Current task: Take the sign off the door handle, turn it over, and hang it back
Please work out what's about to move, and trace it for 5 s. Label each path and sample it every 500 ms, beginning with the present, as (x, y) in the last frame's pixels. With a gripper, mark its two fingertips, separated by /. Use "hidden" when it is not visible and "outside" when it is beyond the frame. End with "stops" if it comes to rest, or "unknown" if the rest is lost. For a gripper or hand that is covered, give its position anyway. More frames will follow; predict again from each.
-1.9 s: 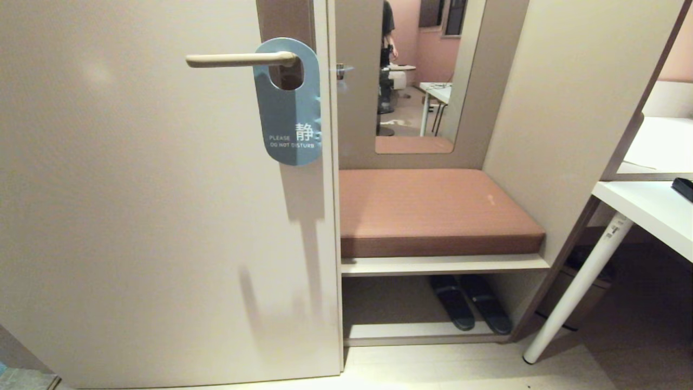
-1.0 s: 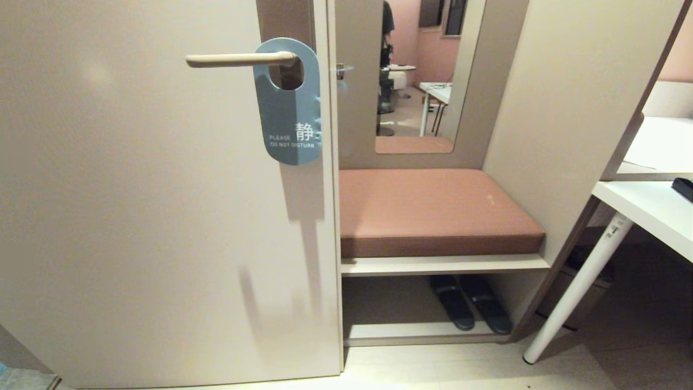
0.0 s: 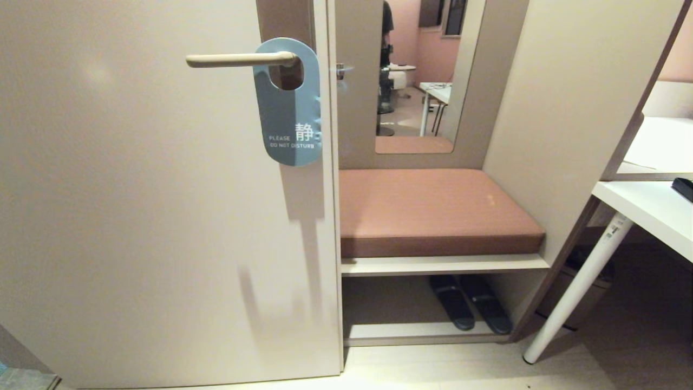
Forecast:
blue do-not-disturb sign: (289, 103) (289, 103) (289, 103) (289, 103) (317, 103) (369, 103) (375, 102) stops

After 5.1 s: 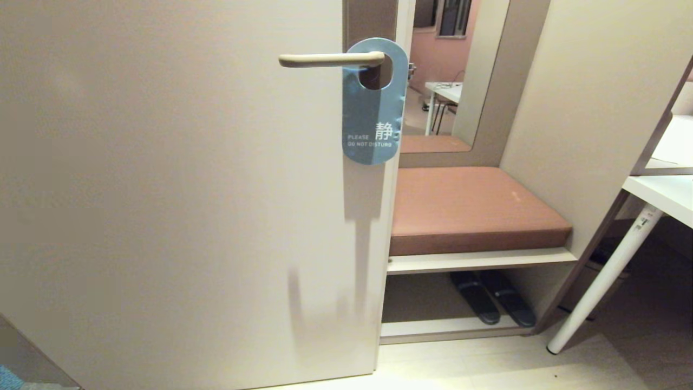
robot's right gripper: outside outside outside (651, 98)/(653, 99) (564, 101)/(564, 101) (510, 97)/(510, 96) (448, 93)/(448, 93) (429, 109)/(429, 109) (411, 119)/(411, 118) (409, 120)/(409, 120) (410, 125)/(408, 116)

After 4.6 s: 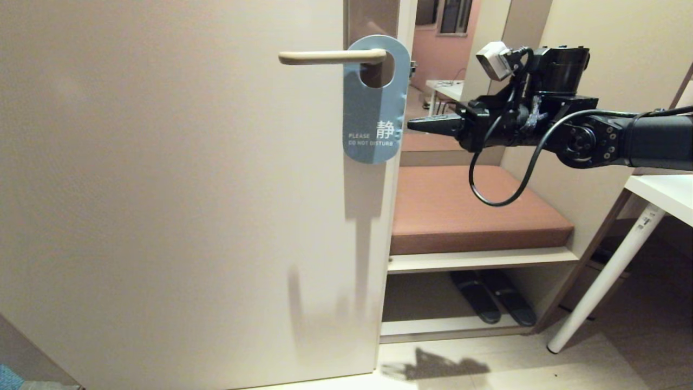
robot's right gripper: (409, 121)/(408, 120) (411, 126)/(408, 117) (414, 127)/(408, 113) (412, 127)/(406, 111) (410, 133)/(403, 115) (399, 133)/(392, 114) (388, 135)/(380, 112) (373, 138)/(365, 113) (368, 139)/(361, 116) (367, 131)/(360, 116) (367, 124)/(361, 109)

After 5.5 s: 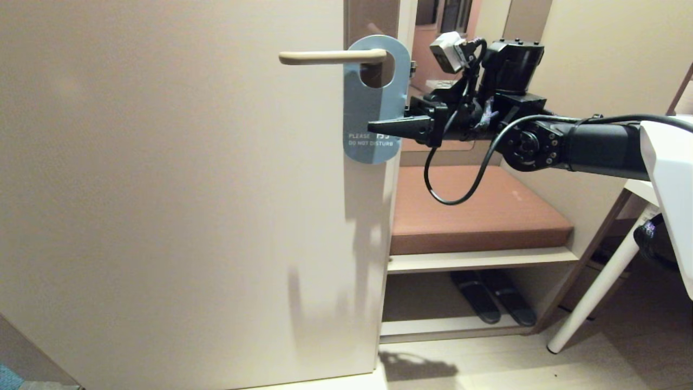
blue do-not-disturb sign: (375, 102) (376, 102) (377, 103) (378, 104) (379, 101) (368, 93) (365, 94) (366, 93) (369, 92) (361, 97) (352, 99)
robot's right gripper: (368, 122)/(361, 108) (366, 117)/(362, 108) (365, 110)/(365, 110) (365, 110)/(365, 109) (365, 107)/(365, 107) (354, 98)/(354, 98) (351, 101)/(352, 101) (350, 105)/(351, 105) (352, 93)/(353, 93) (346, 97)/(347, 97) (336, 101)/(337, 100)

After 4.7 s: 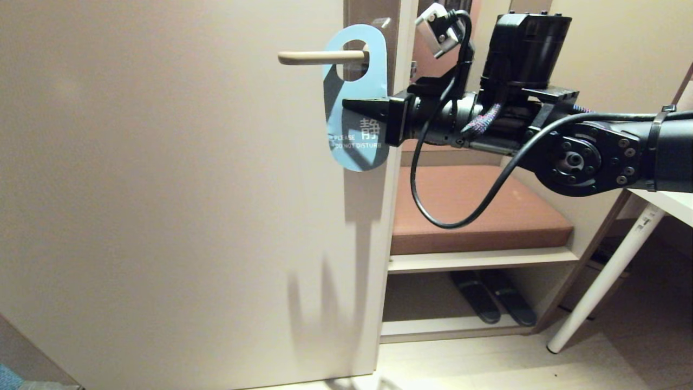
blue do-not-disturb sign: (357, 99) (350, 100) (345, 100) (345, 97) (344, 91) (337, 83) (321, 84) (308, 91) (301, 94) (295, 91) (288, 88)
robot's right gripper: (342, 97)/(343, 97) (335, 102)/(336, 101) (335, 104)/(336, 103) (337, 101)/(339, 100) (336, 92)/(338, 92) (327, 93)/(328, 92) (311, 93)/(312, 93) (300, 100)/(302, 100) (294, 105)/(296, 105) (283, 102)/(285, 102) (276, 100)/(278, 100)

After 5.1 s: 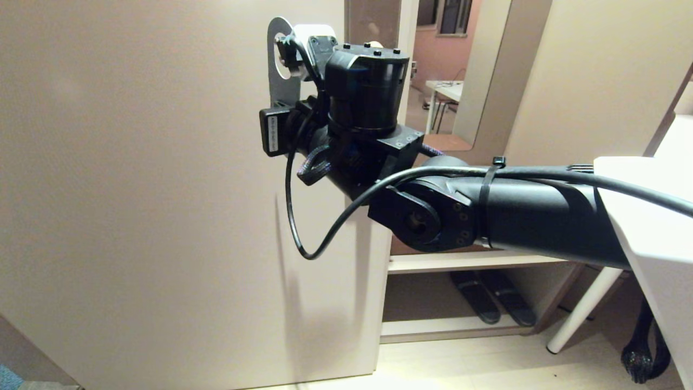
blue do-not-disturb sign: (287, 88) (287, 77) (286, 67) (297, 58) (342, 56) (427, 67) (528, 82) (621, 127) (692, 210) (692, 294) (692, 329)
robot's right gripper: (274, 99)/(276, 99) (268, 89)/(270, 89) (273, 76)/(276, 76) (277, 68)/(279, 68) (313, 69)/(316, 69) (408, 74)/(410, 74) (508, 88)/(509, 87) (603, 127)/(605, 126) (691, 217)/outside outside (690, 340)/(692, 340)

